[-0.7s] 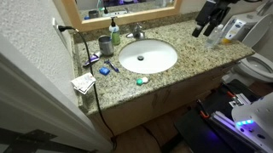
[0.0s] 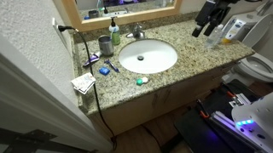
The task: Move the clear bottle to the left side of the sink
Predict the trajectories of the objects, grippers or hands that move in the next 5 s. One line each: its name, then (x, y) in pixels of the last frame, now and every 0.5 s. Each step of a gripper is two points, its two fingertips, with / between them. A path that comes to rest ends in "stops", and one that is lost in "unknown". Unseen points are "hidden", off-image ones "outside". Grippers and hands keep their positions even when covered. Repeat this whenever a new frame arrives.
gripper: (205, 34)/(195, 36) (219, 25)/(203, 24) (235, 15)/(217, 11) (247, 17)/(230, 10) (244, 21)/(228, 13) (240, 28)/(227, 20) (237, 29)/(225, 20) (229, 32)/(219, 24) (225, 36)/(215, 28) (222, 34)/(215, 28) (221, 31)/(216, 27)

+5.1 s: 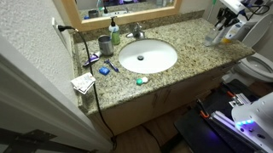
clear plastic bottle: (212, 35) (211, 24) (212, 11) (200, 18) (189, 24) (175, 32) (155, 44) (134, 56) (121, 68) (113, 76) (110, 79)
gripper: (220, 30)/(216, 26) (222, 16)/(219, 13) outside outside (194, 9)/(187, 6) (186, 18)/(179, 16) (146, 30)/(139, 30) (139, 41)/(132, 41) (119, 61)/(112, 62) (115, 65)/(109, 66) (110, 69)/(104, 70)

